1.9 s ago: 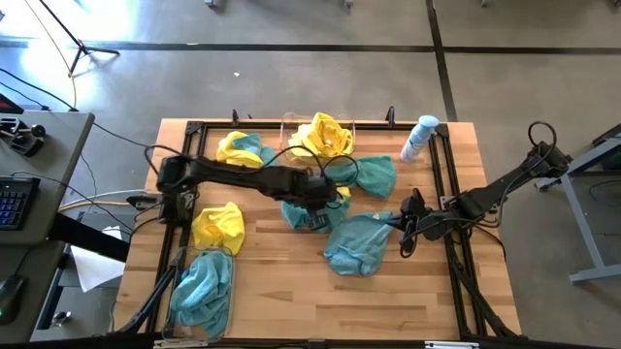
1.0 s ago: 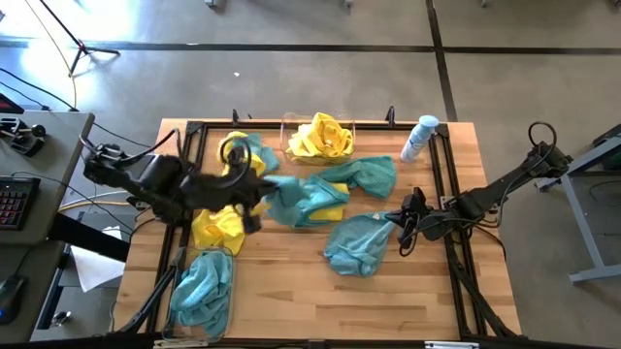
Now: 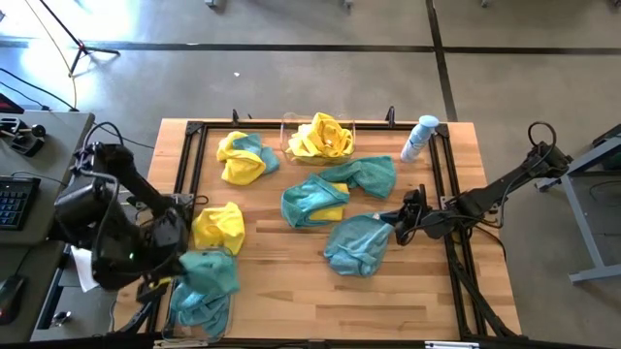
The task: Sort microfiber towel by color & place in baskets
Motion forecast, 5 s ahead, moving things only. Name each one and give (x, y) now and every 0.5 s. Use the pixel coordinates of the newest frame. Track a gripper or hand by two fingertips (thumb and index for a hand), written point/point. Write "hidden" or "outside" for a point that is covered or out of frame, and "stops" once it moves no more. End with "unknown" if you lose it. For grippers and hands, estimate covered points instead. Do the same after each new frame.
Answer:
teal microfiber towel: (209, 273) (201, 296) stops
robot's left gripper: (187, 272)/(187, 272) (166, 321)/(166, 321) (186, 307)/(186, 307) (200, 317)/(200, 317) (205, 313)/(206, 314) (201, 312)/(206, 317) (192, 314)/(197, 319) (204, 280)/(208, 285) (251, 237)/(255, 244) (287, 212)/(290, 220) (303, 205)/(304, 214)
robot's right gripper: (380, 217)/(380, 217) (372, 220)/(372, 220) (365, 225)/(365, 225) (364, 226)/(364, 226) (364, 226)/(364, 226) (364, 226)/(364, 226) (364, 226)/(364, 226) (364, 226)/(364, 226) (363, 224)/(363, 224) (360, 228)/(361, 223) (375, 230)/(378, 221)

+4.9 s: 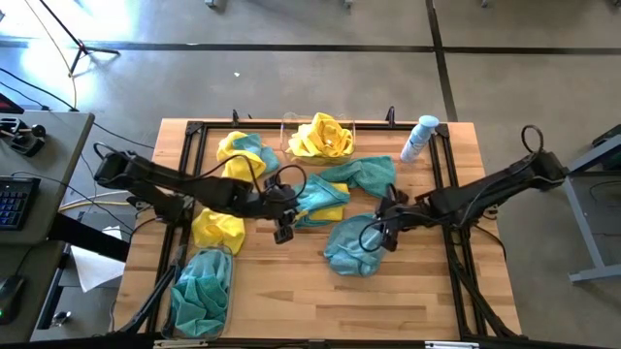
light blue microfiber towel: (358, 244) (355, 245) (352, 245) (343, 223) (327, 200) (320, 195) (317, 196) (315, 199) (309, 196) (280, 201) (241, 227)
robot's left gripper: (300, 207)/(301, 215) (305, 208)/(305, 216) (305, 212)/(304, 220) (319, 197)/(319, 205) (328, 184)/(328, 194) (327, 180)/(327, 189) (325, 179)/(326, 188) (321, 178)/(322, 193) (319, 188)/(319, 189) (287, 194)/(287, 194) (244, 211)/(244, 211)
robot's right gripper: (373, 227)/(375, 219) (369, 241)/(372, 232) (365, 239)/(365, 238) (358, 213)/(358, 213) (338, 184)/(338, 184) (328, 179)/(328, 179) (326, 181)/(326, 181) (321, 182)/(321, 182) (327, 182)/(327, 180) (340, 191)/(342, 187) (324, 205)/(324, 205)

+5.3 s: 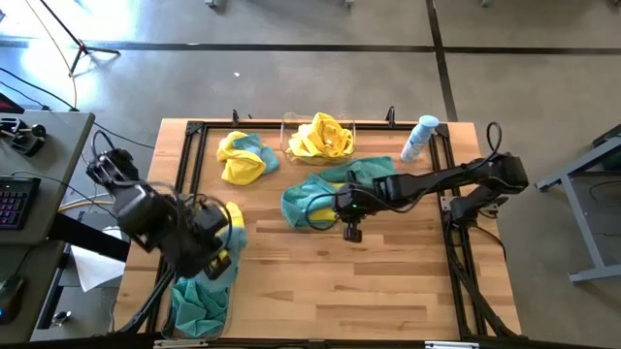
light blue microfiber towel: (220, 256) (209, 278) (205, 285) (203, 287) stops
robot's left gripper: (228, 246)/(228, 246) (205, 271)/(205, 271) (204, 282)/(205, 282) (200, 278)/(206, 282) (186, 266)/(193, 275) (187, 268)/(194, 276) (184, 277)/(189, 286) (193, 283)/(197, 288) (196, 292)/(198, 295) (187, 289)/(189, 292) (192, 280)/(195, 284)

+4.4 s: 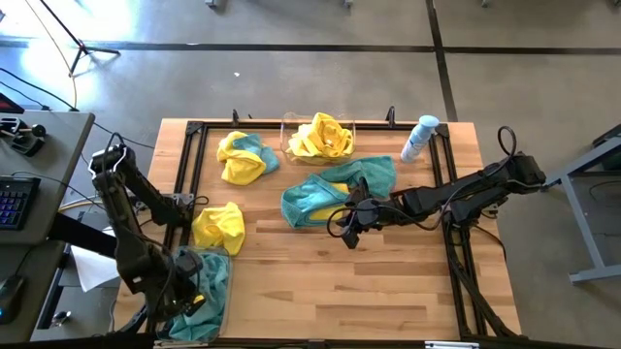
robot's left gripper: (189, 292)/(191, 295) (192, 282)/(194, 285) (183, 270)/(190, 278) (189, 279)/(196, 287) (194, 285)/(201, 293) (187, 283)/(195, 291) (186, 267)/(193, 275) (213, 247)/(218, 257) (228, 223)/(233, 233) (247, 203)/(251, 212) (233, 209)/(239, 216)
robot's right gripper: (336, 223)/(336, 223) (336, 223)/(336, 223) (336, 223)/(336, 223) (336, 222)/(336, 222) (336, 222)/(336, 222) (336, 222)/(336, 222) (337, 222)/(337, 222) (340, 227)/(340, 227) (363, 247)/(363, 247) (384, 232)/(384, 232) (388, 207)/(388, 207)

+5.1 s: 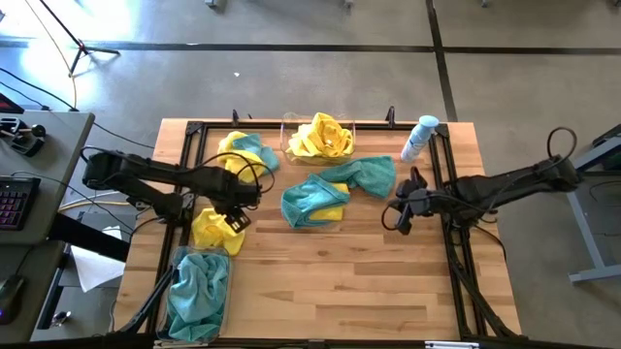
yellow microfiber towel: (219, 228) (217, 228) (232, 211) (271, 168) (310, 126) (318, 126) (319, 134) stops
robot's left gripper: (228, 210)/(234, 218) (223, 216)/(228, 223) (239, 210)/(240, 210) (274, 170)/(274, 170) (314, 114)/(314, 114) (307, 127)/(307, 127) (296, 136)/(296, 136) (298, 135)/(299, 138) (298, 137)/(299, 142) (295, 123)/(297, 128) (305, 132)/(305, 137)
robot's right gripper: (388, 204)/(388, 204) (388, 201)/(388, 201) (388, 200)/(388, 200) (387, 200)/(387, 200) (386, 198)/(386, 198) (385, 197)/(385, 197) (386, 194)/(386, 194) (387, 186)/(387, 186) stops

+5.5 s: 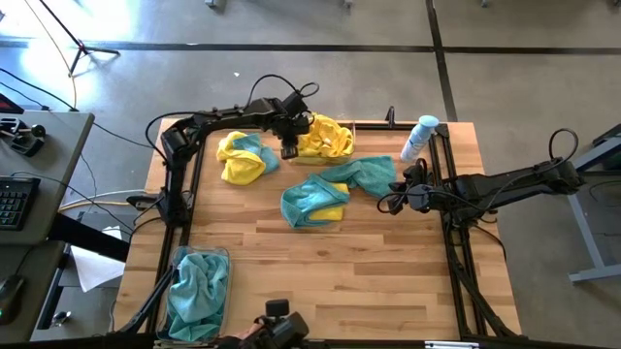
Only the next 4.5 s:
human hand: (251, 337)/(259, 326) (248, 338)/(256, 327) (233, 347)/(235, 342) outside outside outside outside outside outside outside
robot's left gripper: (295, 139)/(296, 144) (295, 131)/(296, 136) (288, 117)/(289, 122) (278, 133)/(280, 137) (285, 159)/(288, 163) (290, 181)/(294, 185) (291, 197)/(294, 201) (291, 197)/(295, 200) (291, 200)/(295, 204) (295, 204)/(295, 204)

